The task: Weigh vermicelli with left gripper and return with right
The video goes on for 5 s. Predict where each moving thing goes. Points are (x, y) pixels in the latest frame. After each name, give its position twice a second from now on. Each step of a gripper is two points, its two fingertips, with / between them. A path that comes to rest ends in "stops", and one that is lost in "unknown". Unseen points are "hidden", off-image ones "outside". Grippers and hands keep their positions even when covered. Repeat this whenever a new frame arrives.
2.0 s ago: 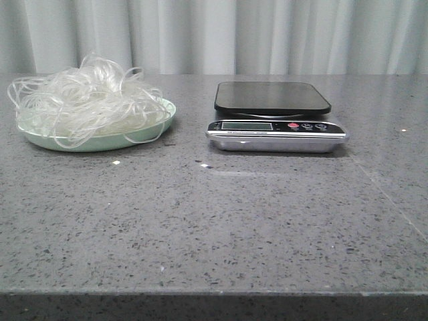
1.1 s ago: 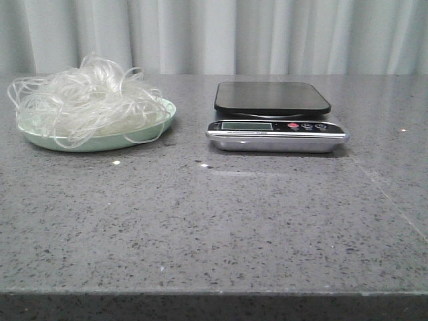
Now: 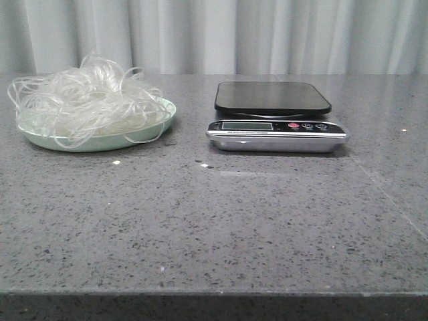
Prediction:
white vermicelli bundle: (91, 103) (91, 103) (91, 103) (91, 103) (91, 103) (91, 103) (92, 108) (102, 95) (205, 26) (260, 76) (261, 72)
left gripper: outside outside outside outside (56, 16)/(121, 23) (69, 61)/(129, 73) (75, 92)/(132, 110) (88, 64)/(123, 82) outside (249, 52)/(278, 61) outside

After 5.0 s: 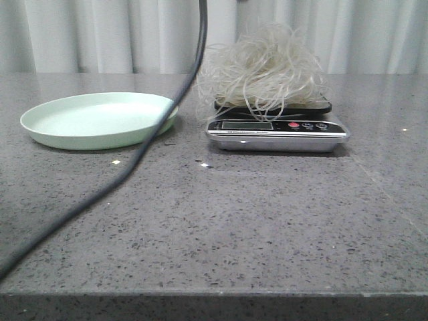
white vermicelli bundle: (261, 72) (261, 72) (261, 72) (261, 72) (261, 72) (261, 72) (261, 72) (261, 72) (261, 72) (261, 77) (250, 60)

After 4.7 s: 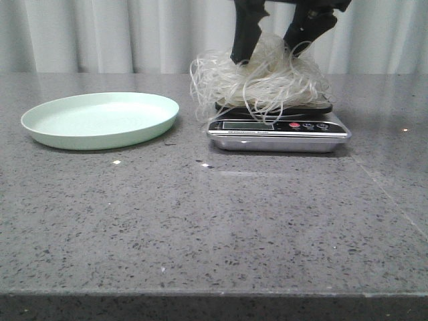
white vermicelli bundle: (261, 79) (243, 48) (225, 16) (151, 69) (106, 102) stops
right gripper: (239, 64)/(288, 56) outside outside outside (90, 80)/(139, 78) outside outside outside outside outside outside

